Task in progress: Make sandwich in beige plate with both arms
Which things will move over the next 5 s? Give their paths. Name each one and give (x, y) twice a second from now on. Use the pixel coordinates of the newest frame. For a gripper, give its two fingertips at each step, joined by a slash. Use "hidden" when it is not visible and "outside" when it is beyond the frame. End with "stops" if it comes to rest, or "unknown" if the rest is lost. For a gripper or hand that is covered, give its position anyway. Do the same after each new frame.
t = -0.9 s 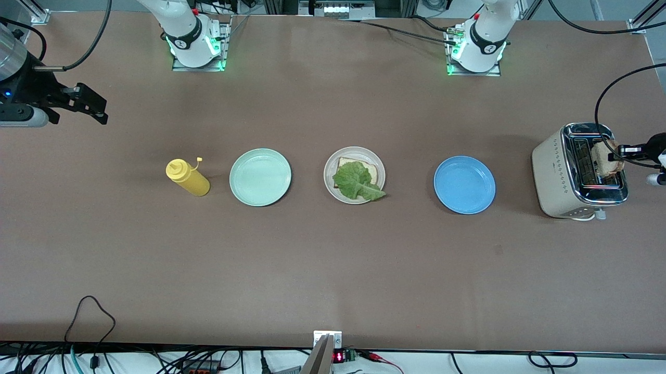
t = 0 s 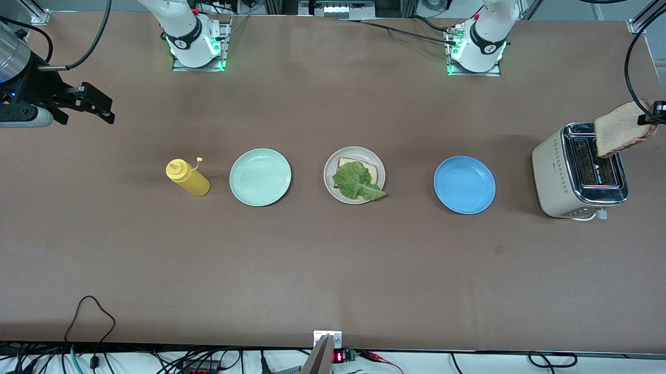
slice of toast: (622, 129) (551, 130) (483, 140) (415, 159) (352, 175) (351, 171) (350, 166) (350, 166) (354, 169) stops
robot's left gripper: (641, 121)/(644, 121) (585, 123)/(588, 124) (478, 135)/(481, 136) (391, 154)/(394, 154) (360, 169)/(362, 169) (356, 165)/(358, 165) (360, 161)/(361, 161) (362, 163)/(363, 164) (368, 168)/(377, 175) (394, 167)/(408, 184) (433, 157)/(448, 179)

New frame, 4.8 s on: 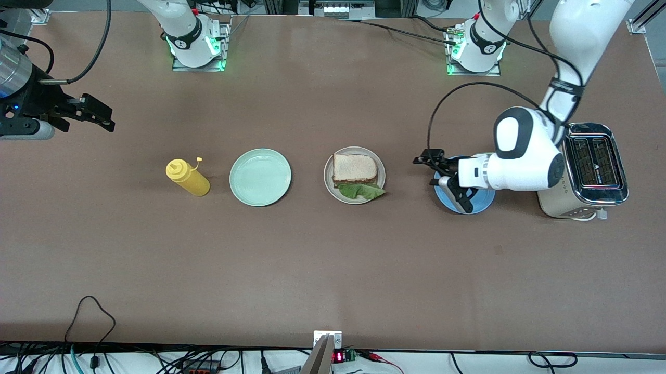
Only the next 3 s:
robot's left gripper: (414, 161)/(428, 181) (458, 151)/(477, 173) (496, 140)/(526, 157) (544, 138)/(584, 146) (557, 142)/(599, 144) (553, 133)/(595, 135) (549, 124)/(592, 127)

